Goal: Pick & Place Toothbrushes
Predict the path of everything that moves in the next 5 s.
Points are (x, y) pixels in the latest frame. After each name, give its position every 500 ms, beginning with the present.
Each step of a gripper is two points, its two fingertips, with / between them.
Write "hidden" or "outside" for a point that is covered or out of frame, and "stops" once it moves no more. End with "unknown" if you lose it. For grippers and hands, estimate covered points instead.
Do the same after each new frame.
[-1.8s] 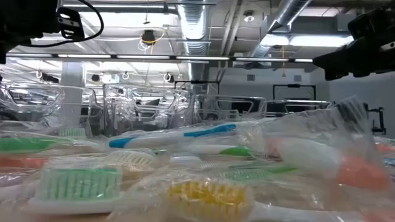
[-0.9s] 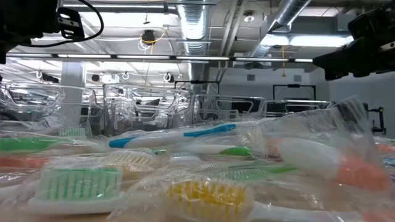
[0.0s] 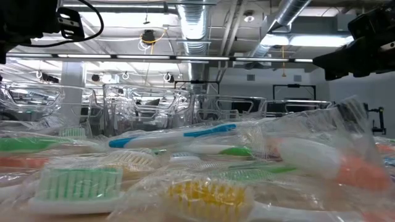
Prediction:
robot's left gripper: outside outside outside outside outside outside outside (71, 10)/(66, 8) (87, 4)/outside stops
robot's right gripper: (313, 64)/(313, 64) (313, 64)/(313, 64) (313, 64)/(313, 64) (312, 58)/(312, 58) (314, 33)/(314, 33) outside outside (256, 12)/(247, 23) (249, 79)/(235, 83) (242, 96)/(222, 104) (235, 108)/(217, 119)

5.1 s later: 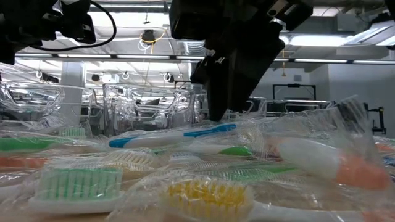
blue and white wrapped toothbrush: (199, 133) (199, 133) (199, 133) (199, 134) (197, 134) (200, 130) (203, 125) (213, 118) (228, 109) (259, 82) (277, 39)
robot's right gripper: (234, 108)/(217, 119) (242, 120)/(224, 133) (236, 117)/(222, 129) (237, 116)/(224, 127) (237, 123)/(225, 135) (236, 124)/(227, 132) (232, 123)/(230, 124) (230, 106)/(230, 106) (243, 93)/(243, 93) (278, 78)/(278, 78) (284, 19)/(284, 19)

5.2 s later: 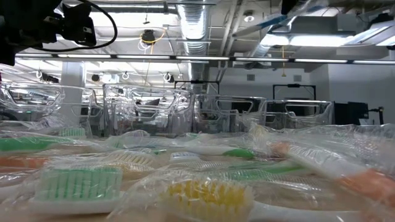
blue and white wrapped toothbrush: (278, 20) (293, 60) (285, 95) (285, 115) hidden hidden hidden hidden hidden hidden hidden
robot's left gripper: (89, 7)/outside (89, 7)/outside (89, 7)/outside (90, 8)/outside (90, 10)/outside (90, 12)/outside (90, 12)/outside (89, 13)/outside (89, 13)/outside (90, 13)/outside (96, 18)/(73, 4)
robot's right gripper: (283, 18)/(283, 18) (294, 59)/(294, 59) (286, 93)/(286, 93) (285, 107)/(289, 107) (292, 69)/(297, 72) (338, 38)/(338, 43) (354, 91)/(350, 88) (340, 107)/(338, 105) (383, 132)/(371, 124) outside/(388, 150) (379, 135)/(378, 134)

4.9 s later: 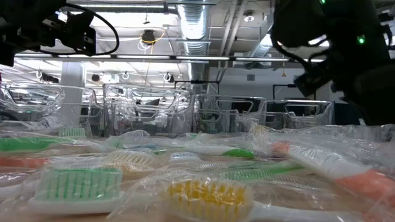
green and white wrapped toothbrush: hidden (244, 68) (206, 51) (180, 38) (171, 32) (165, 33) (148, 35) (152, 73) hidden hidden hidden
robot's left gripper: (93, 16)/(68, 2) (108, 12)/(92, 0) (125, 8)/outside (176, 17)/(168, 2) (185, 25)/(180, 15) (179, 27)/(178, 27) (155, 40)/(155, 39) (159, 79)/(160, 78) (160, 93)/(161, 91) (157, 97)/(162, 90) (169, 53)/(170, 43)
robot's right gripper: (386, 141)/(385, 141) (271, 75)/(271, 75) (175, 12)/(176, 12) (168, 10)/(169, 10) outside outside outside (287, 14)/(294, 8) (281, 20)/(289, 13) (277, 26)/(287, 21) (276, 26)/(286, 21)

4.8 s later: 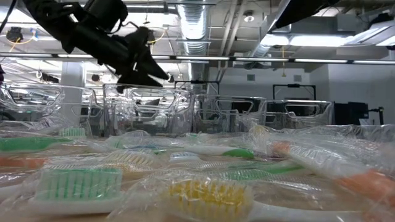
orange and white wrapped toothbrush: (23, 162) (23, 162) (23, 162) (23, 162) (23, 162) (23, 162) (23, 162) (23, 162) (23, 162) (22, 128) (43, 56)
robot's left gripper: (162, 85)/(167, 78) outside outside (142, 13)/(129, 11) (134, 20)/(113, 16) (87, 50)/(23, 53) (53, 109)/outside (43, 135)/outside (33, 139)/outside (11, 134)/(5, 134) (46, 75)/(43, 75)
robot's right gripper: (276, 26)/(286, 21) (276, 26)/(285, 21) (273, 29)/(283, 24) (270, 27)/(280, 23) (269, 26)/(280, 23) (269, 26)/(280, 23) (265, 31)/(276, 28) (264, 31)/(276, 28) (264, 31)/(276, 28) (264, 31)/(276, 28) (261, 30)/(272, 26)

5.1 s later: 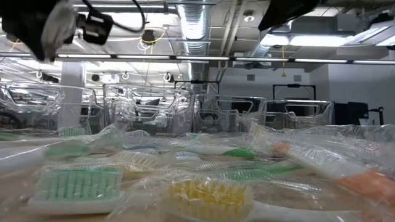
orange and white wrapped toothbrush: (54, 37) (89, 47) (71, 61) hidden hidden hidden hidden hidden hidden hidden hidden
robot's left gripper: (49, 57)/(45, 57) (85, 54)/(83, 54) (79, 66)/(79, 65) (65, 79)/(66, 80) (89, 57)/(89, 55) (96, 35)/(88, 28) (90, 62)/(67, 50) (48, 111)/(9, 110) (46, 118)/(5, 119) (50, 118)/(10, 122) (62, 107)/(38, 112)
robot's right gripper: (259, 29)/(271, 25) (258, 28)/(269, 25) (259, 30)/(269, 27) (259, 31)/(270, 28) (256, 29)/(267, 27) (256, 29)/(267, 27) (251, 34)/(262, 31) (250, 44)/(260, 41) (246, 42)/(257, 39) stops

